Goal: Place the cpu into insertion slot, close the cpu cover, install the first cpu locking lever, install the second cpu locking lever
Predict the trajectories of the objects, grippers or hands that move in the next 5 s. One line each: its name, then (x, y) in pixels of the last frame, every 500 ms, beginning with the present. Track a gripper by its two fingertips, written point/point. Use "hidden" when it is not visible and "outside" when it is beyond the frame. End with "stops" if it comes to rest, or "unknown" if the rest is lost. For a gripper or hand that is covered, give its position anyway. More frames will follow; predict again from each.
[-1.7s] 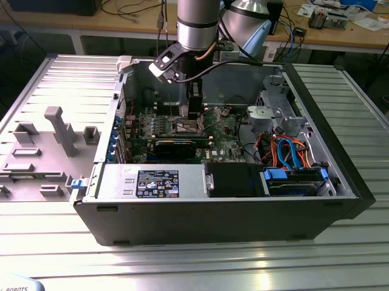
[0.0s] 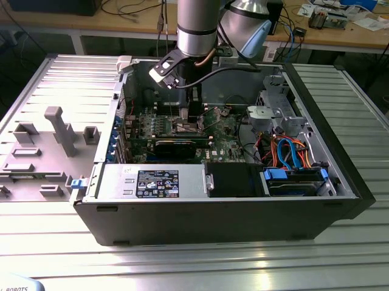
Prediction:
square silver CPU: (188, 116) (188, 119) (188, 120) (188, 120) (188, 121) (188, 122) (188, 122) stops
gripper: (192, 122)/(191, 110) (191, 125)/(190, 114) (191, 125)/(190, 114) (191, 126)/(190, 114) (191, 126)/(190, 115) (191, 126)/(190, 115) (190, 127)/(189, 116) (188, 129)/(188, 118) stops

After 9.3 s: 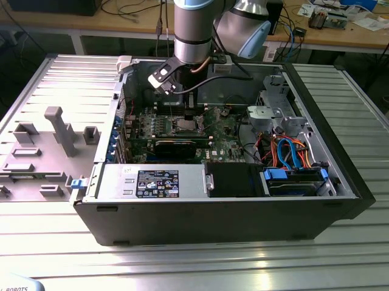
gripper: (188, 120)/(188, 118) (188, 119)/(188, 119) (188, 119)/(188, 119) (188, 119)/(188, 119) (188, 118)/(188, 118) (188, 117)/(188, 116) (189, 115)/(189, 115) (189, 113)/(189, 113) (189, 112)/(189, 111) (189, 109)/(189, 108) (189, 106)/(189, 106)

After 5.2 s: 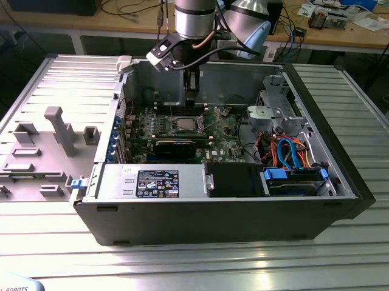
gripper: (190, 105)/(190, 105) (189, 105)/(189, 105) (190, 105)/(190, 105) (190, 105)/(190, 105) (192, 105)/(192, 105) (193, 105)/(193, 105) (194, 105)/(194, 105) (195, 105)/(194, 105) (195, 106)/(195, 105) (197, 106)/(197, 105) (199, 106)/(199, 105)

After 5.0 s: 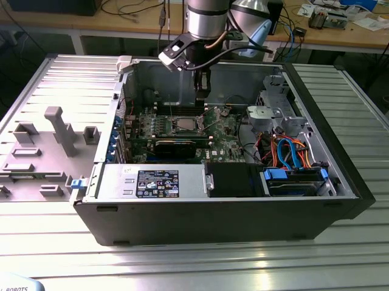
gripper: (199, 106)/(199, 105) (200, 106)/(200, 105) (202, 106)/(202, 105) (203, 106)/(203, 105) (203, 106)/(203, 105) (204, 106)/(204, 106) (205, 106)/(205, 106) (206, 106)/(206, 106) stops

